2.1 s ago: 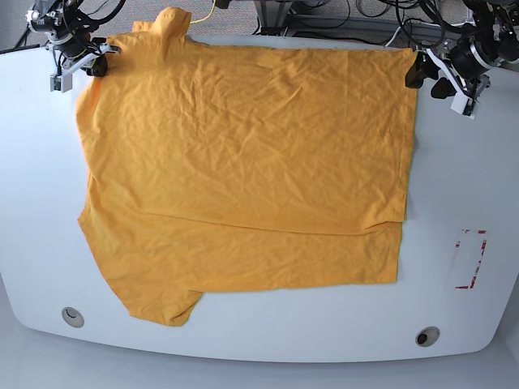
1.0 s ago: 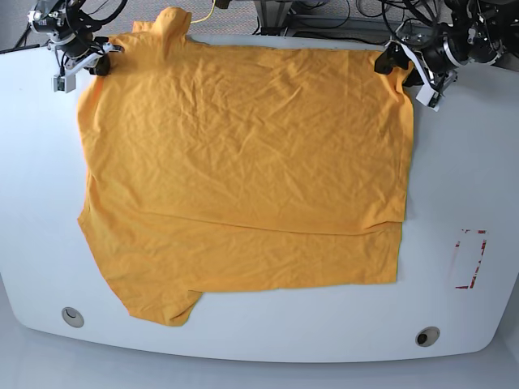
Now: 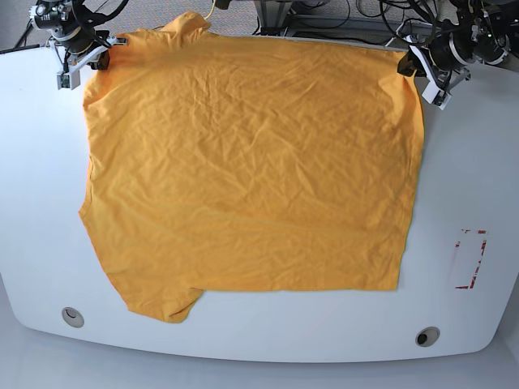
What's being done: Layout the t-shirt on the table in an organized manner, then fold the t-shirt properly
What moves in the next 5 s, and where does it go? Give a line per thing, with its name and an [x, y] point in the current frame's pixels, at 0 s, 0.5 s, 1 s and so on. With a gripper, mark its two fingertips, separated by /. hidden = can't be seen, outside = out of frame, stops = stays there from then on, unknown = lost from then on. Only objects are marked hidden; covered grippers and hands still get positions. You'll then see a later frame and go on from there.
orange t-shirt: [246, 165] [255, 168] [252, 178] [245, 187] stops
robot's left gripper: [403, 82]/[402, 82] [440, 104]/[439, 104] [435, 142]/[434, 142] [411, 175]/[410, 174] [412, 178]/[411, 177] [432, 178]/[417, 169] [448, 202]/[427, 189] [461, 210]/[440, 198] stops
robot's right gripper: [103, 68]/[101, 68] [107, 73]/[105, 73] [95, 100]/[93, 100] [92, 116]/[91, 116] [90, 128]/[89, 128] [96, 136]/[69, 133] [110, 97]/[75, 96] [125, 79]/[94, 75] [151, 90]/[120, 89] [146, 86]/[134, 85] [137, 94]/[136, 94]

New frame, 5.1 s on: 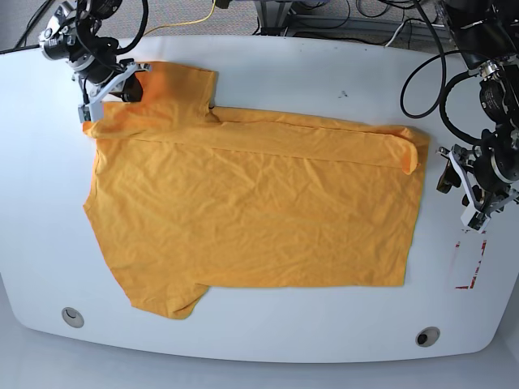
orange t-shirt: [244, 190] [247, 198] stops
robot's left gripper: [459, 206]/[438, 194] [457, 200]/[436, 188] [456, 196]/[435, 184] [455, 196]/[434, 184] [441, 187]/[421, 174] [434, 174]/[414, 160] [452, 178]/[432, 167] [453, 173]/[433, 165] [425, 154]/[406, 144] [411, 141]/[393, 130] [410, 140]/[401, 134]
robot's right gripper: [138, 105]/[137, 105] [131, 166]/[130, 166] [138, 201]/[120, 198] [116, 193]/[85, 189] [103, 149]/[74, 147] [89, 127]/[57, 126] [106, 124]/[73, 122] [99, 126]/[89, 125] stops

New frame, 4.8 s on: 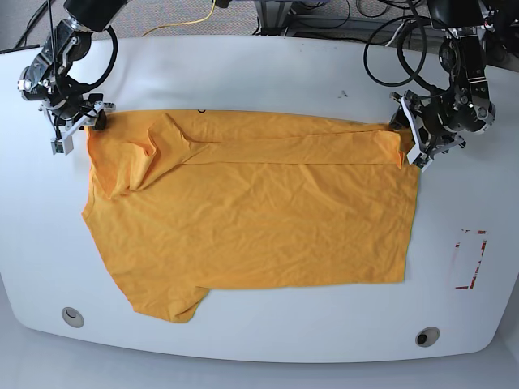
orange t-shirt: [247, 201] [249, 198] [255, 181] [247, 150] [242, 140] [231, 136] stops
robot's left gripper: [412, 143]/[393, 131] [412, 136]/[410, 134] [426, 106]/[424, 104] [425, 82]/[423, 80] [430, 76]/[421, 70] [486, 90]/[468, 81] [449, 107]/[432, 95] [400, 102]/[385, 89] [377, 90]/[364, 74] [368, 84]/[356, 67] [368, 87]/[356, 70]
robot's right gripper: [102, 126]/[89, 125] [97, 125]/[95, 125] [92, 107]/[90, 107] [83, 70]/[81, 70] [79, 62]/[77, 62] [75, 62]/[73, 62] stops

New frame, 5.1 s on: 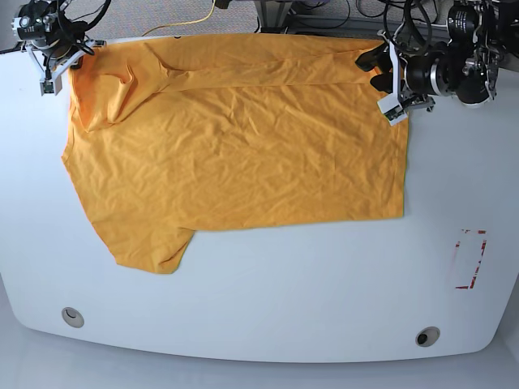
robot's left gripper: [367, 88]/[355, 71] [374, 88]/[361, 73] [379, 81]/[365, 68] [376, 78]/[361, 68] [378, 77]/[369, 71] [391, 82]/[389, 81] [392, 104]/[384, 97] [410, 140]/[399, 130] [421, 199]/[409, 191] [422, 225]/[409, 219] [414, 231]/[402, 228]
robot's right gripper: [76, 66]/[74, 66] [77, 65]/[75, 65] [83, 63]/[81, 63] [83, 63]/[81, 63] [83, 63]/[81, 63] [83, 65]/[81, 65] [87, 76]/[61, 76] [80, 90]/[42, 88] [81, 162]/[41, 163] [104, 225]/[66, 227] [101, 237]/[71, 232]

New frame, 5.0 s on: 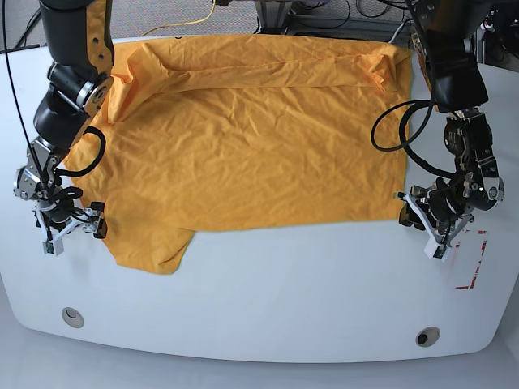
robot's left gripper: [414, 232]/[402, 228] [411, 234]/[399, 231] [415, 234]/[403, 231] [415, 220]/[403, 218] [421, 213]/[405, 213] [407, 216]/[389, 217] [383, 219]/[365, 219] [376, 220]/[374, 220] [382, 233]/[380, 233] [388, 234]/[386, 234] [393, 203]/[391, 203]
robot's right gripper: [101, 237]/[71, 232] [108, 221]/[79, 215] [116, 221]/[93, 216] [108, 218]/[104, 217] [108, 218]/[104, 217] [108, 217]/[104, 217] [109, 218]/[105, 217] [107, 218]/[106, 217] [92, 226]/[91, 226] [80, 218]/[78, 218] [75, 196]/[73, 196]

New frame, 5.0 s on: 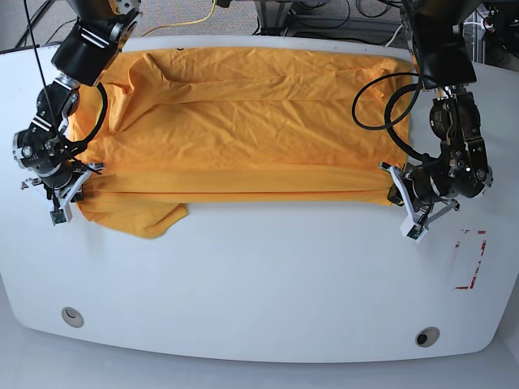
orange t-shirt: [232, 130] [237, 112] [242, 102] [243, 100] [246, 100] [248, 100] [249, 100] [249, 100] [248, 100] [246, 106] [242, 129]
robot's left gripper: [393, 203]/[391, 203] [394, 166]/[393, 164] [417, 155]/[408, 148] [438, 155]/[419, 138] [455, 173]/[435, 154] [450, 144]/[431, 125] [471, 124]/[451, 107] [448, 155]/[436, 147] [420, 131]/[415, 127] [405, 142]/[401, 139] [392, 178]/[388, 175]
robot's right gripper: [75, 196]/[73, 196] [77, 173]/[75, 173] [91, 136]/[67, 141] [79, 141]/[34, 146] [70, 161]/[24, 164] [95, 164]/[48, 165] [98, 163]/[52, 163] [120, 169]/[73, 175] [132, 150]/[127, 151] [139, 141]/[134, 141] [129, 155]/[124, 156]

